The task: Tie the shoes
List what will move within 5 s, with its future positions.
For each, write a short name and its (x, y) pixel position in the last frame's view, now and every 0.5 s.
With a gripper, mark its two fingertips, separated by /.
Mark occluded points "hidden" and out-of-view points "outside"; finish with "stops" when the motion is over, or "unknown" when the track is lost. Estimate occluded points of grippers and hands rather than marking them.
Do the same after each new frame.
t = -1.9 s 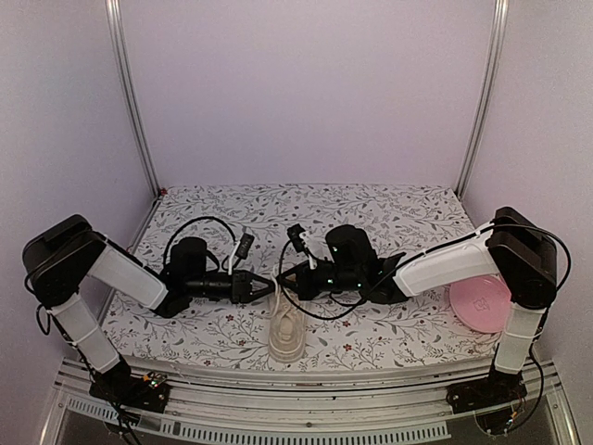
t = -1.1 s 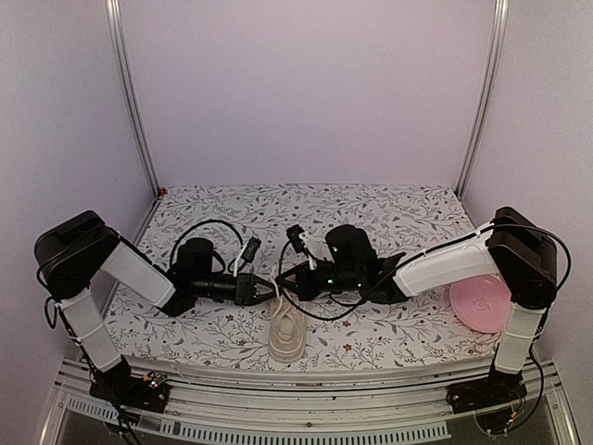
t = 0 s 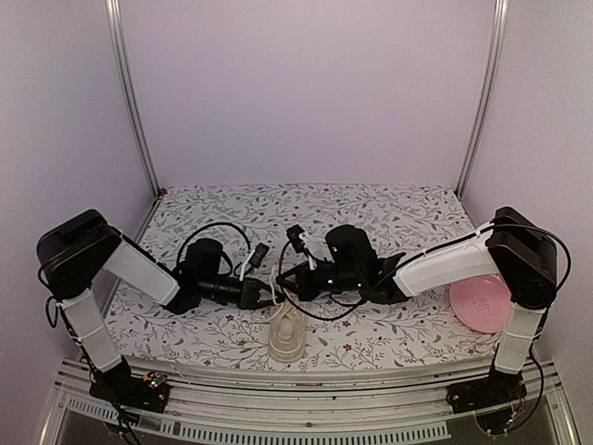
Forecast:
white shoelace: (283, 298) (283, 297) (284, 297) (282, 299) (282, 293) (283, 290) (283, 297) (280, 301) (277, 300) (274, 305) (275, 310)
robot's left gripper: (284, 299)/(284, 299) (282, 293)/(282, 293) (279, 293)/(279, 293) (277, 296)/(277, 296) (240, 270)/(241, 270) (220, 254)/(221, 254) (211, 285)/(211, 285) (199, 286)/(199, 286) (199, 284)/(199, 284) (241, 264)/(241, 264) (263, 252)/(263, 252)
robot's right gripper: (278, 280)/(278, 280) (284, 277)/(295, 271) (295, 276)/(308, 267) (283, 276)/(289, 270) (309, 271)/(309, 271) (324, 288)/(324, 288) (351, 319)/(351, 318) (358, 322)/(358, 322) (353, 318)/(354, 318) (239, 347)/(244, 339) (270, 284)/(288, 271)

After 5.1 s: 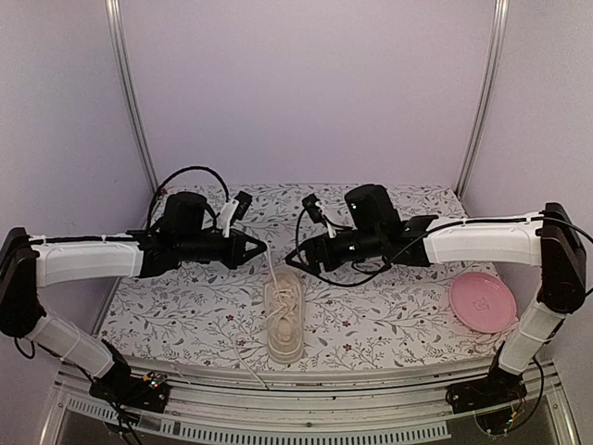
robot's left gripper: (266, 248)/(266, 248) (270, 248)/(270, 248) (262, 283)/(274, 291) (264, 319)/(271, 323) (265, 314)/(265, 314) (258, 318)/(258, 318) (275, 295)/(275, 295) (281, 295)/(281, 295) stops
robot's right gripper: (285, 263)/(303, 254) (264, 259)/(275, 253) (281, 261)/(282, 261) (284, 259)/(285, 259) (302, 265)/(302, 265) (344, 294)/(344, 294) (338, 285)/(339, 285) (257, 275)/(268, 271) (291, 292)/(305, 281) (279, 312)/(291, 298) (274, 305)/(284, 294)

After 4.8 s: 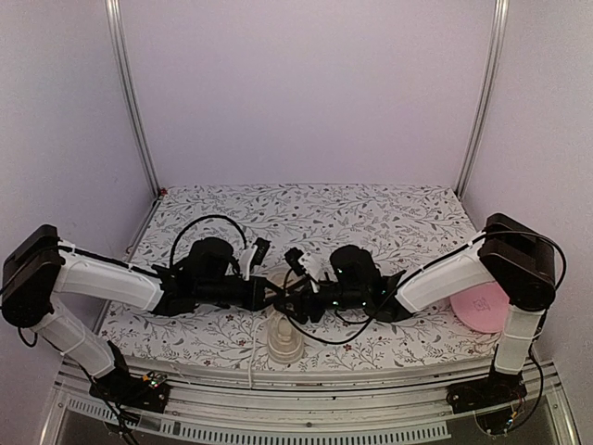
robot's left gripper: (284, 295)/(284, 295) (284, 293)/(284, 293) (268, 278)/(277, 280) (267, 283)/(274, 286) (270, 287)/(275, 289) (273, 288)/(273, 288) (254, 283)/(254, 283) (290, 319)/(290, 319) (330, 347)/(330, 347) (305, 328)/(314, 347) (260, 283)/(271, 288)
robot's right gripper: (275, 307)/(287, 292) (276, 301)/(280, 297) (279, 296)/(279, 295) (279, 296)/(279, 295) (279, 295)/(279, 295) (279, 295)/(279, 294) stops

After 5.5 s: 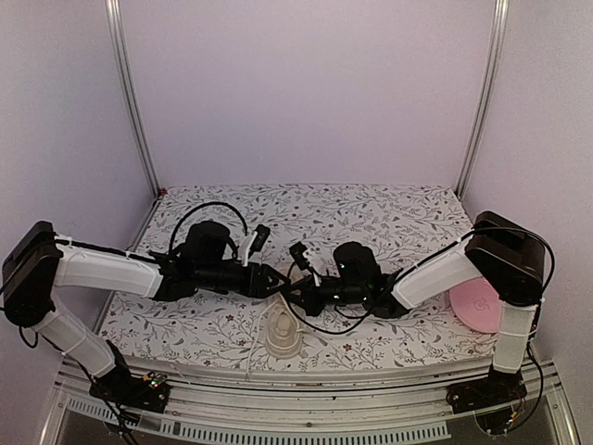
robot's left gripper: (279, 281)/(289, 283) (283, 283)/(290, 284) (287, 283)/(287, 283) (283, 286)/(283, 286) (283, 285)/(283, 285) (276, 289)/(276, 289) (274, 288)/(274, 288) (275, 287)/(276, 287) (277, 285)/(278, 285) (278, 281)/(278, 281) (279, 280)/(279, 280)
robot's right gripper: (282, 294)/(282, 293) (281, 295)/(282, 294) (278, 297)/(288, 288) (303, 323)/(316, 307) (308, 331)/(308, 330) (337, 307)/(339, 305) (338, 337)/(356, 322) (307, 338)/(316, 329) (302, 332)/(303, 330) (295, 302)/(295, 301) (281, 307)/(281, 307)

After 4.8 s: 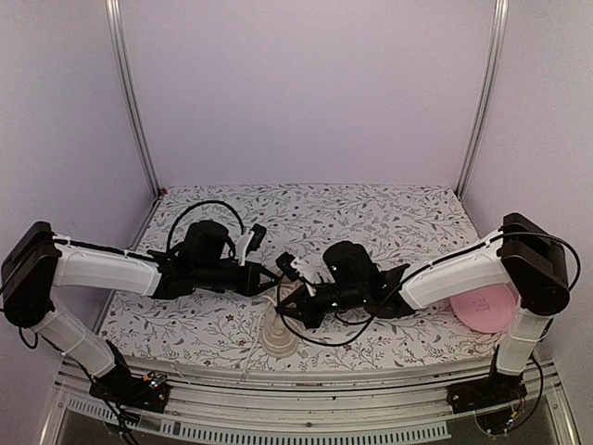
robot's left gripper: (278, 280)/(278, 280) (280, 283)/(281, 283) (270, 308)/(270, 308) (250, 285)/(262, 290) (255, 306)/(262, 306) (265, 306)/(267, 306) (274, 292)/(274, 292) (275, 294)/(275, 294) (272, 290)/(272, 290) (258, 282)/(265, 283) (258, 294)/(262, 293)
robot's right gripper: (277, 309)/(278, 308) (297, 299)/(298, 299) (295, 297)/(295, 297) (296, 302)/(296, 302) (296, 302)/(297, 302) (297, 303)/(298, 303) (288, 294)/(289, 293) (278, 297)/(279, 296) (279, 304)/(280, 304) stops

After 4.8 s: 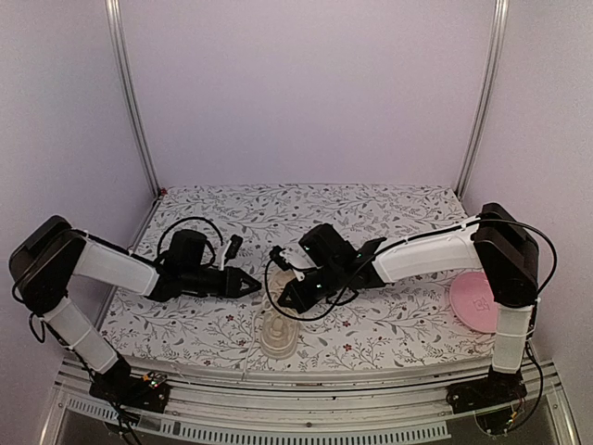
robot's left gripper: (255, 287)/(260, 286) (264, 297)/(268, 296) (268, 293)/(272, 293) (271, 294)/(275, 293) (275, 295)/(278, 294) (276, 295)/(278, 295) (278, 297)/(279, 296) stops
robot's right gripper: (279, 304)/(280, 304) (279, 304)/(280, 304) (280, 305)/(281, 305) (280, 306)/(280, 305) (280, 305)/(280, 305) (280, 302)/(280, 302) (281, 302)/(281, 301) (281, 301)/(283, 300) (283, 297)/(295, 288) (260, 300)/(272, 287) (263, 303)/(270, 294)

